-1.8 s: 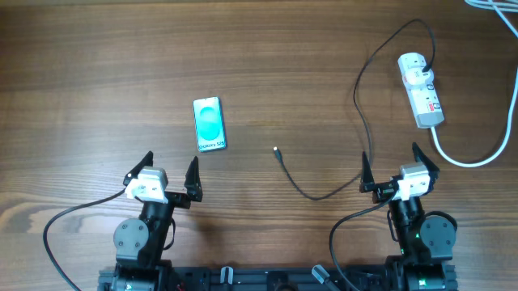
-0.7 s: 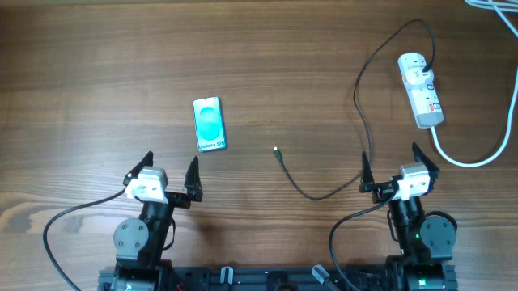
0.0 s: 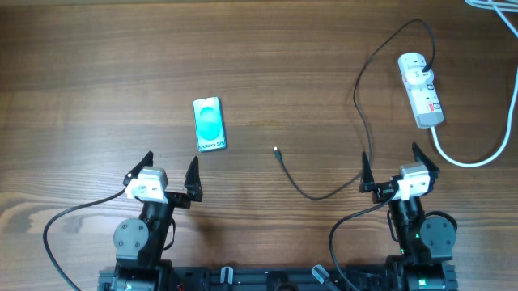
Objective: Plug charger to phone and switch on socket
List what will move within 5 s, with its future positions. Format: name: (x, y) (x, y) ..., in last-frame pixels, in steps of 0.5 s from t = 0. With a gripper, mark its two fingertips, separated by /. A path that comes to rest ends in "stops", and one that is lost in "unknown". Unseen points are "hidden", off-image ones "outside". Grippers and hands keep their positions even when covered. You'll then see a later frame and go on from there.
robot's left gripper: (154, 153)/(195, 158) (154, 153)/(195, 158) (154, 153)/(195, 158) (144, 154)/(186, 154) (145, 141)/(192, 151) (175, 181)/(223, 222) (170, 242)/(224, 279) (175, 83)/(221, 159) (217, 61)/(245, 59) (234, 90)/(234, 90) (222, 107)/(232, 104)

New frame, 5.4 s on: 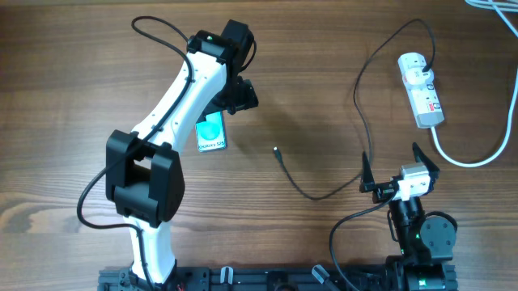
blue-screen Galaxy phone: (210, 124) (210, 124) (210, 124) (210, 124) (210, 124) (212, 128) (223, 133) (230, 135) stops
robot's left gripper: (206, 118)/(244, 108) (198, 106)/(236, 97) (192, 118)/(229, 108) (195, 132)/(229, 122) (198, 141)/(230, 132) (202, 137)/(225, 130) (217, 147)/(243, 143) (219, 138)/(246, 133) (220, 134)/(246, 130) (220, 137)/(246, 133) (210, 136)/(243, 124)

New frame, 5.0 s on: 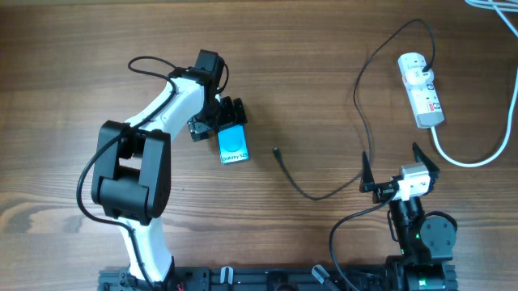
robot's left gripper: (210, 136)/(243, 124) (218, 140)/(253, 133) (221, 141)/(257, 136) (224, 136)/(254, 131) (218, 140)/(247, 136) (219, 133)/(248, 130) (220, 133)/(247, 130) (220, 133)/(247, 128) (220, 135)/(247, 131) (224, 135)/(249, 132) (214, 131)/(238, 127)
robot's right gripper: (365, 153)/(412, 144) (365, 153)/(412, 144) (366, 153)/(412, 144) (366, 153)/(412, 144) (366, 153)/(412, 144) (365, 153)/(412, 144) (366, 152)/(413, 143) (339, 169)/(380, 144) (344, 122)/(383, 99) (320, 123)/(346, 122) (272, 139)/(297, 135)

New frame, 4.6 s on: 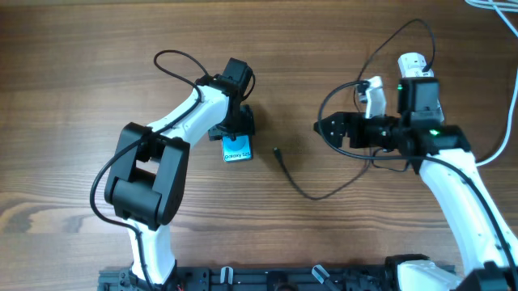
blue-screen Galaxy phone: (236, 134) (222, 129) (219, 129) (221, 131) (228, 135) (233, 137) (235, 127) (235, 111) (231, 92) (230, 85) (230, 81)
robot's left gripper: (224, 135)/(248, 132) (209, 130)/(234, 126) (204, 129)/(233, 123) (211, 129)/(235, 124) (224, 135)/(246, 127) (225, 137)/(248, 128) (225, 137)/(254, 124) (221, 118)/(247, 105) (237, 79)/(245, 75) stops
robot's right gripper: (315, 127)/(342, 126) (261, 141)/(285, 134) (253, 121)/(280, 117) (247, 131)/(272, 127) (220, 145)/(236, 143) (226, 151)/(239, 152) (235, 149)/(236, 149) (237, 120)/(237, 120) (237, 113)/(237, 113) (235, 102)/(234, 102) (234, 99)/(234, 99)

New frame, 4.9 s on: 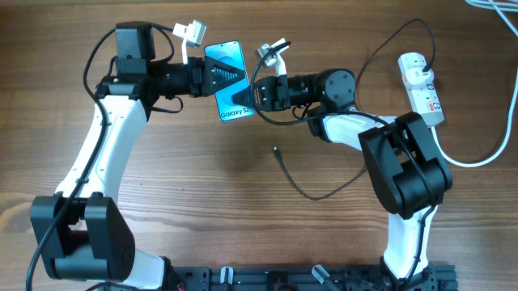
blue-screen Galaxy phone: (230, 81) (229, 80) (229, 80) (229, 79) (230, 79) (229, 81) (227, 84) (226, 105) (226, 126) (225, 147) (226, 136)
robot's left gripper: (241, 77)/(244, 75) (240, 78)/(242, 76) (240, 77)/(240, 77) (240, 77)/(241, 77) (240, 76)/(242, 75) (239, 71)/(240, 69) (232, 79)/(233, 78) (218, 125)/(219, 125) (226, 143)/(227, 143) (226, 144)/(227, 143) (236, 128)/(237, 127)
robot's right gripper: (234, 99)/(234, 99) (234, 99)/(233, 99) (233, 97)/(233, 97) (233, 96)/(233, 96) (234, 96)/(234, 96) (234, 95)/(234, 95) (241, 90)/(240, 96) (251, 112)/(257, 119) (260, 115)/(272, 119) (260, 115)/(272, 119) (279, 112)/(293, 114)

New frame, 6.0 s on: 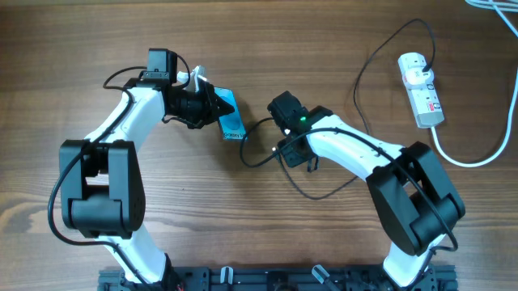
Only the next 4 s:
robot's right gripper: (300, 152)/(301, 152) (288, 155)/(295, 152) (282, 161)/(289, 156) (282, 162)/(289, 158) (279, 167)/(287, 161) (279, 167)/(286, 163) (296, 149)/(303, 145) stops

